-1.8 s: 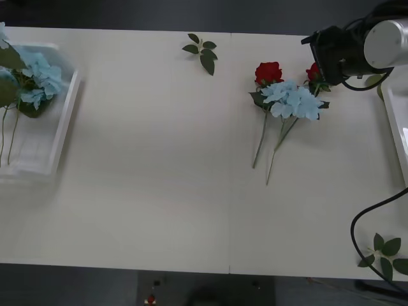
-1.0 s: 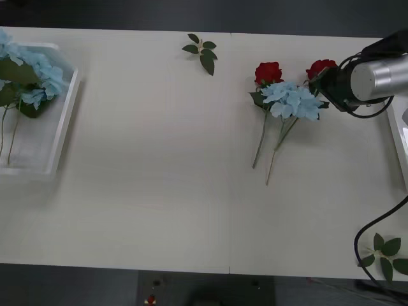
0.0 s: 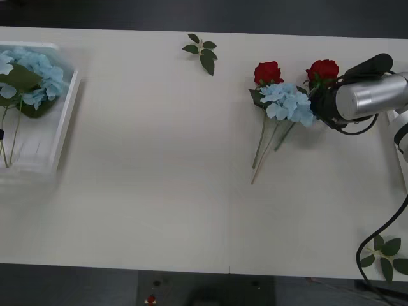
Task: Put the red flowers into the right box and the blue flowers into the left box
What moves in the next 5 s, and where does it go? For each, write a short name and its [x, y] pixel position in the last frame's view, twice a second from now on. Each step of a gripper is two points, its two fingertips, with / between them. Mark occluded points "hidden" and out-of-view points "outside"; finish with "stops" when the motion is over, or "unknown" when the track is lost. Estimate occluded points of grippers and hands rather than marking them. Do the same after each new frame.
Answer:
red rose: [311, 99] [311, 99] [311, 99] [313, 102] [322, 98] [341, 80] [360, 61] [390, 56] hidden hidden hidden
blue hydrangea: [282, 121] [280, 122] [279, 123] [280, 123] [284, 123] [292, 122] [300, 121] [303, 121] stops
robot's left gripper: [2, 134]/outside [12, 99]/[12, 80] [72, 108]/[79, 83] [117, 123]/[126, 98] [147, 130]/[156, 107] [155, 124]/[155, 101] [158, 144]/[154, 118] stops
robot's right gripper: [304, 103]/[328, 123] [299, 98]/[322, 117] [294, 101]/[317, 119] [306, 110]/[317, 117] [309, 114]/[310, 114] [322, 96]/[322, 96] [358, 70]/[358, 70] [397, 65]/[397, 65] outside outside outside

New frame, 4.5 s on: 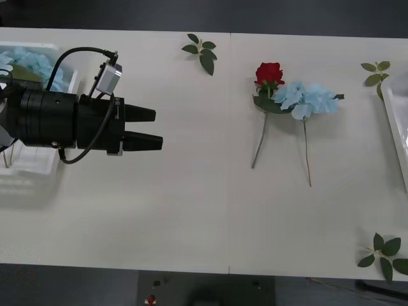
robot's right gripper: outside outside outside outside [340, 103]/[366, 105] [310, 127]/[331, 133] [297, 138]/[318, 145] [294, 134]/[315, 141] [289, 133]/[311, 137] [291, 140]/[314, 144] [305, 147]/[306, 147]

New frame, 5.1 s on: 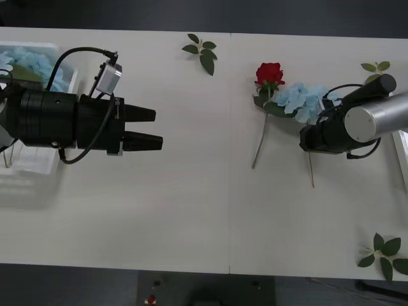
blue hydrangea: [307, 123] [340, 68] [373, 13] [348, 17] [309, 36] [275, 50] [249, 56] [233, 60] [225, 62] [227, 57] [228, 52]
robot's left gripper: [161, 142]/[155, 117] [162, 161]/[157, 138] [174, 148]/[170, 128] [196, 112]/[191, 101] [221, 101]/[210, 92] [237, 113]/[221, 102] [238, 131]/[224, 117] [218, 132]/[206, 118] [189, 130]/[182, 115] [194, 116]/[191, 115] [230, 106]/[222, 108]
robot's right gripper: [306, 147]/[306, 147] [329, 105]/[329, 106] outside [361, 15]/[361, 16] [271, 72]/[271, 72] [250, 81]/[250, 81] [231, 85]/[231, 85] [219, 89]/[219, 89] [219, 88]/[219, 89] [220, 83]/[220, 83] [221, 74]/[222, 74]

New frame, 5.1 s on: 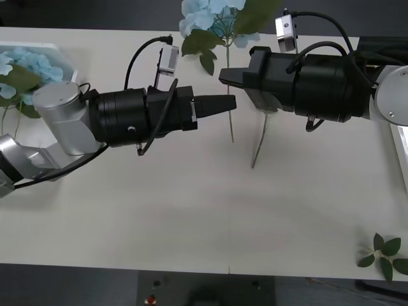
blue hydrangea: [228, 50] [228, 52] [224, 50] [216, 51] [210, 54] [208, 52] [189, 52] [124, 34] [71, 22] hidden [2, 33]
robot's left gripper: [234, 101]/[224, 105] [232, 106]/[222, 120] [239, 117]/[228, 127] [242, 135]/[229, 141] [247, 132]/[241, 133] [244, 133]/[244, 133] [233, 131]/[233, 131] [173, 101]/[173, 101] [71, 71]/[71, 71] outside outside
robot's right gripper: [221, 74]/[222, 74] [221, 78]/[222, 78] [229, 76]/[229, 77] [222, 79]/[222, 79] [215, 84]/[215, 84] [213, 85]/[216, 86] [202, 82]/[226, 88] [230, 75]/[252, 91] [338, 64]/[365, 88] [265, 74]/[297, 95] [248, 99]/[276, 116]

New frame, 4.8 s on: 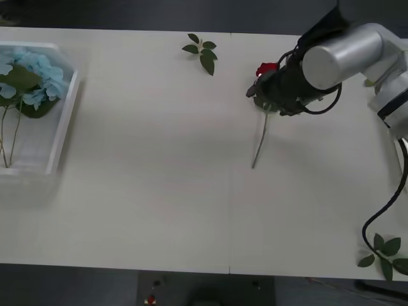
blue hydrangea: [2, 23] [3, 48] [4, 73] [5, 91] [6, 88] stops
robot's left gripper: outside outside [8, 149]/[8, 149] [15, 147]/[6, 149] [9, 151]/outside outside outside [59, 60]/[64, 59] [142, 101]/[144, 97] [175, 137]/[173, 129] [182, 184]/[177, 157]
robot's right gripper: [250, 94]/[279, 111] [250, 100]/[276, 118] [257, 109]/[283, 124] [258, 120]/[280, 130] [268, 122]/[268, 122] [268, 126]/[268, 126] [316, 94]/[316, 94] outside outside outside outside

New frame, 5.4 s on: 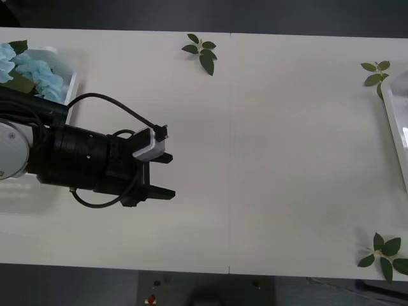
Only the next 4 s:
robot's left gripper: [172, 192]/[170, 162] [167, 197]/[170, 165] [154, 196]/[161, 164] [142, 194]/[153, 163] [119, 194]/[132, 166] [119, 197]/[131, 170] [120, 193]/[131, 167] [156, 167]/[156, 141] unknown
robot's right gripper: outside outside [392, 108]/[394, 79] [275, 136]/[279, 108] [281, 148]/[278, 117] [338, 154]/[331, 124] [340, 160]/[333, 130] [340, 160]/[333, 130] unknown

